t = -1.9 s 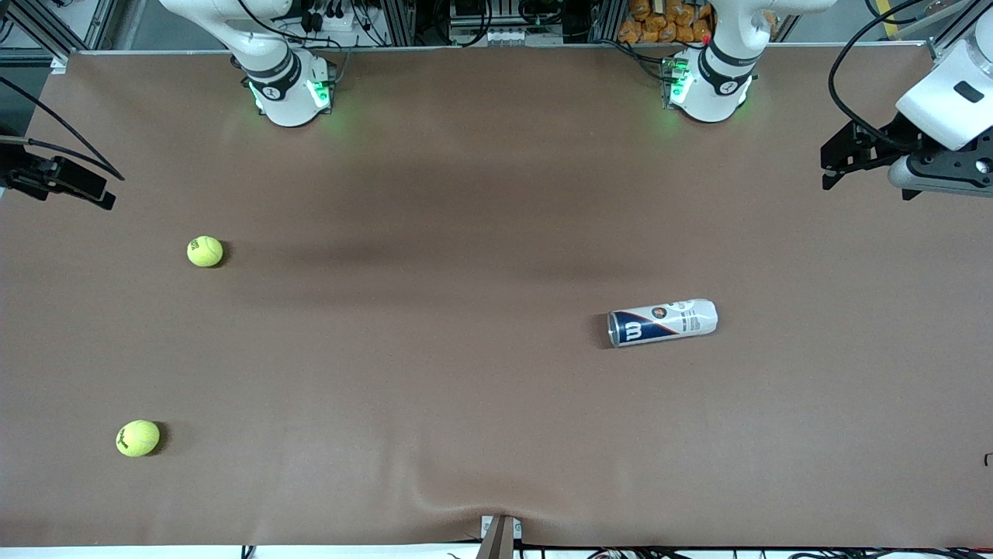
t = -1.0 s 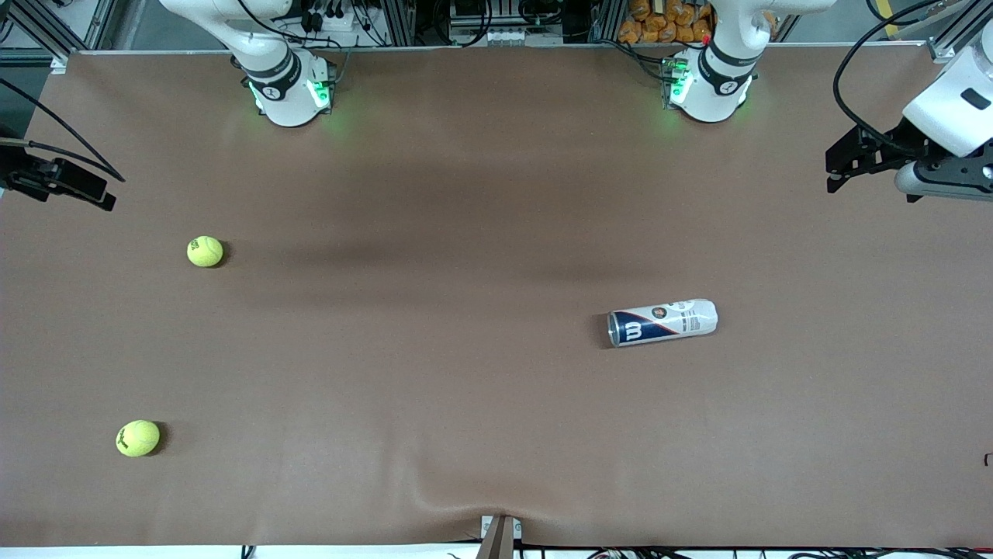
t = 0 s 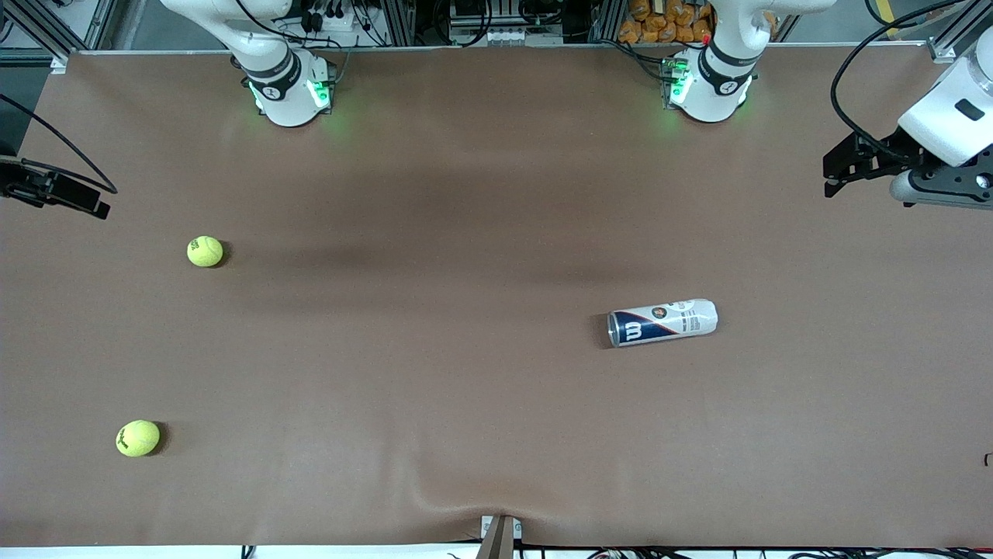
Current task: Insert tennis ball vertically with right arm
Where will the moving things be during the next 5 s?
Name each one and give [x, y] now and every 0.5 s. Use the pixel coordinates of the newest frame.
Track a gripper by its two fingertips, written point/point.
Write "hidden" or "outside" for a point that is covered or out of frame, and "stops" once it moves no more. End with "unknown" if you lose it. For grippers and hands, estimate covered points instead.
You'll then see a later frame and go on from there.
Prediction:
robot's left gripper: [833, 190]/[909, 197] [824, 188]/[898, 196] [815, 191]/[888, 200] [800, 198]/[871, 208] [760, 206]/[826, 220] [716, 211]/[777, 229] [698, 221]/[752, 246] [682, 231]/[726, 263] [680, 235]/[715, 271] [687, 244]/[716, 285] [692, 264]/[713, 308]
robot's right gripper: [47, 202]/[105, 212] [56, 208]/[113, 218] [65, 208]/[121, 219] [78, 212]/[132, 222] [75, 214]/[129, 224] [86, 220]/[143, 225] stops

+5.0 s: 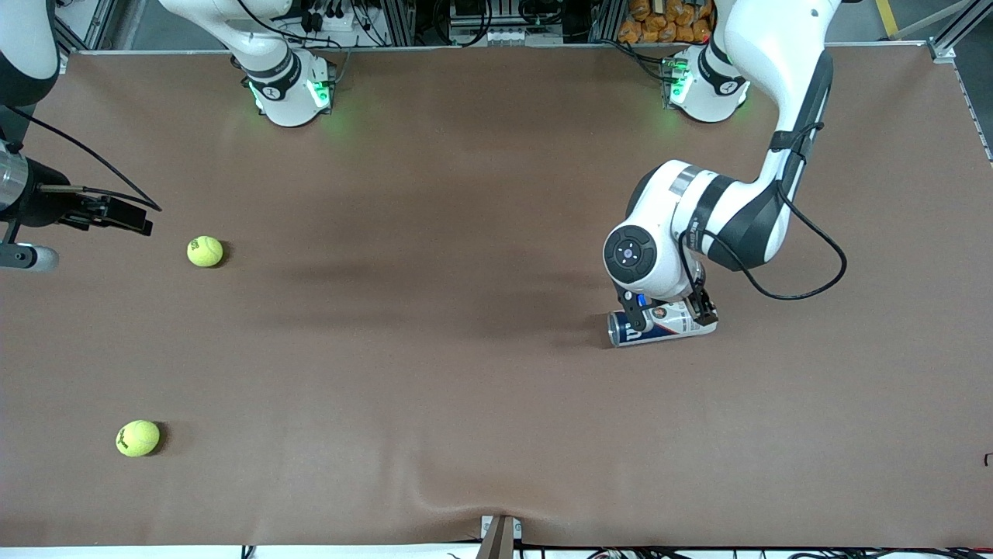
robot's left gripper: [692, 264]/[713, 307] [695, 265]/[714, 310] [693, 266]/[710, 310] [695, 270]/[711, 313] [697, 279]/[714, 321] [701, 291]/[715, 332] [694, 294]/[707, 335] [692, 297]/[704, 337] [690, 302]/[700, 339] [691, 308]/[698, 336] [683, 317]/[688, 344]
robot's right gripper: [91, 224]/[148, 229] [88, 226]/[145, 231] [66, 227]/[127, 226] [50, 201]/[113, 204] [58, 197]/[119, 200] [67, 197]/[126, 200] [66, 196]/[126, 199] [64, 200]/[124, 203] [63, 202]/[122, 206] [68, 203]/[127, 206] [80, 205]/[140, 207]

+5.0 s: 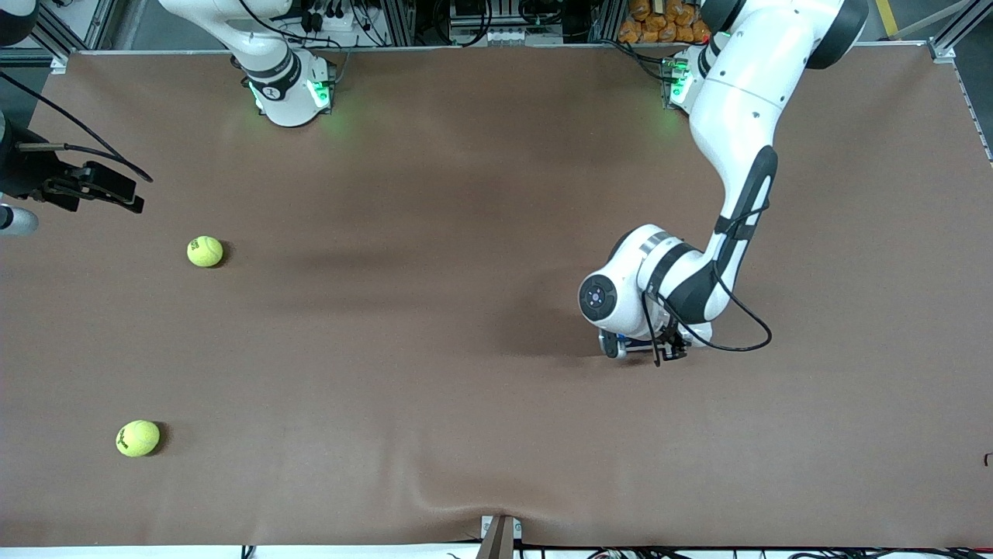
white and blue tennis ball can: [656, 334] [609, 326] [539, 314] [454, 292] [416, 282] [403, 278] [424, 286] [439, 291] stops
robot's left gripper: [684, 317]/[690, 343] [641, 313]/[644, 342] [569, 304]/[575, 331] [473, 288]/[483, 312] [423, 273]/[434, 299] [405, 283]/[416, 307] [409, 278]/[422, 302] [438, 297]/[451, 321] stops
robot's right gripper: [80, 205]/[139, 207] [82, 202]/[141, 203] [81, 209]/[137, 213] [95, 220]/[149, 224] [101, 233]/[153, 238] [99, 265]/[148, 273] [99, 296]/[147, 304] [97, 357]/[145, 356] [93, 402]/[141, 389] [94, 430]/[144, 412] [99, 438]/[149, 420]

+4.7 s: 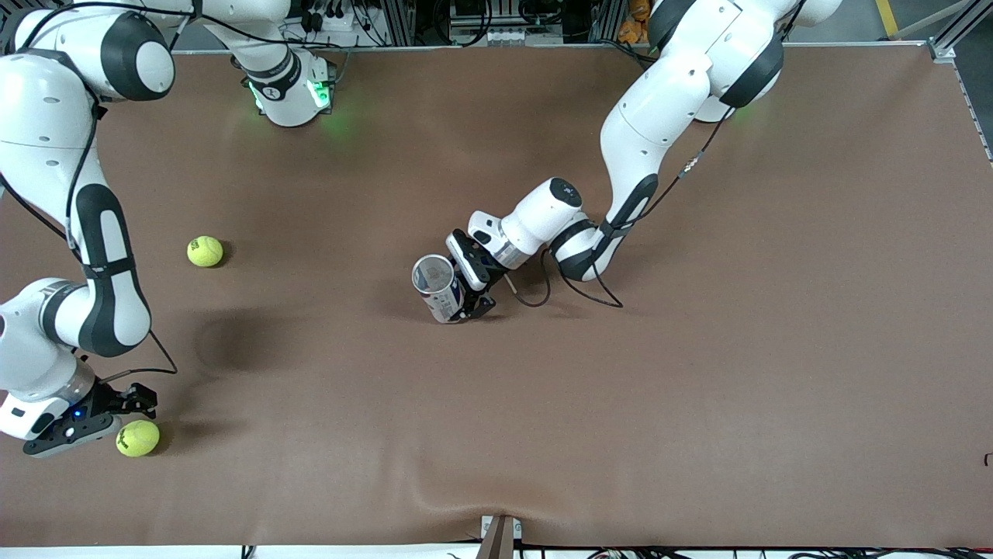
yellow tennis ball: [138, 438] [138, 438] [138, 438] [138, 438] [147, 431] [157, 423] [184, 390] [243, 315] [349, 267] [404, 253] [423, 261]
robot's right gripper: [99, 434]/[148, 416] [103, 441]/[153, 422] [110, 449]/[160, 430] [115, 445]/[163, 427] [127, 445]/[161, 432] [134, 450]/[168, 435] [173, 394]/[204, 384] [235, 312]/[265, 309] [335, 261]/[366, 265] [402, 236]/[433, 245] [415, 252]/[445, 263]

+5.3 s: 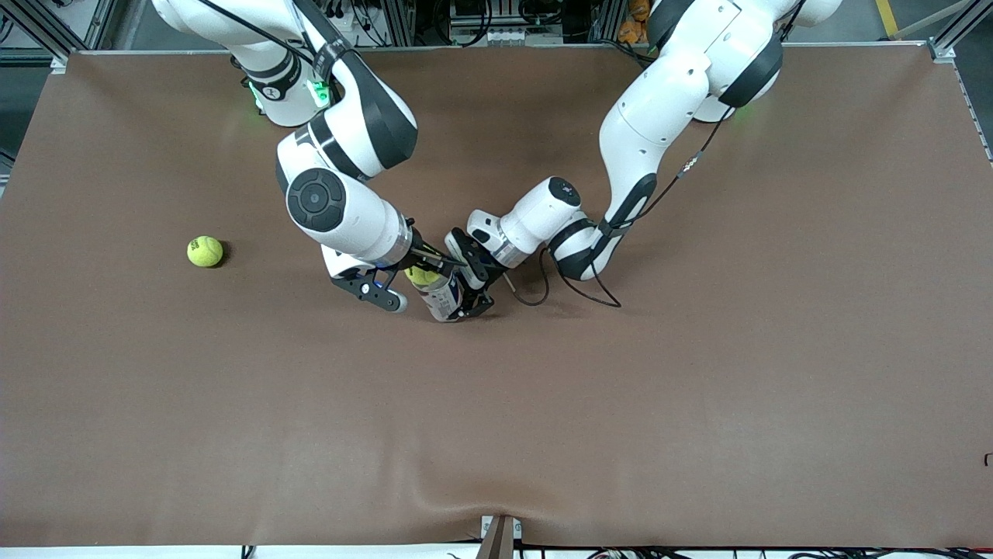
yellow tennis ball: [425, 270] [431, 281] [438, 292] [442, 300] stops
yellow tennis ball: [205, 252] [205, 252] [205, 252] [205, 252] [205, 252] [205, 252] [204, 252] [202, 252] [192, 255] [188, 285] [251, 298]
robot's right gripper: [413, 255]/[443, 268] [408, 252]/[448, 271] [338, 270]/[380, 289] [242, 272]/[283, 284] [188, 257]/[227, 265] [180, 240]/[214, 244] [188, 241]/[221, 244] [191, 244]/[222, 246] [191, 248]/[213, 250] [158, 276]/[185, 274] [234, 301]/[267, 296]

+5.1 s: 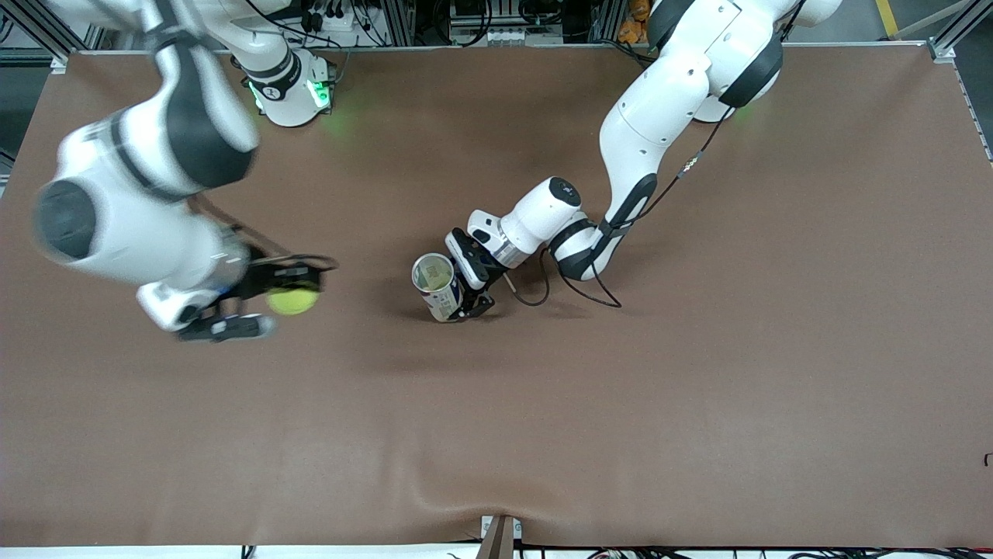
yellow tennis ball: [292, 290] [390, 273] [437, 273] [429, 277] [421, 281] [427, 283] [434, 286] [440, 288] stops
robot's left gripper: [436, 292]/[451, 319] [436, 292]/[451, 319] [436, 292]/[451, 319] [436, 292]/[451, 319] [436, 292]/[450, 319] [435, 292]/[450, 319] [438, 293]/[453, 320] [439, 293]/[455, 321] [443, 291]/[462, 325] [446, 290]/[465, 324] [464, 291]/[486, 324]
robot's right gripper: [281, 289]/[315, 286] [386, 267]/[419, 272] [428, 256]/[458, 265] [414, 257]/[453, 269] [398, 259]/[443, 273] [273, 273]/[320, 286] [256, 258]/[306, 267] [206, 261]/[259, 263] [93, 195]/[149, 195] [29, 171]/[91, 175] [21, 166]/[85, 170]

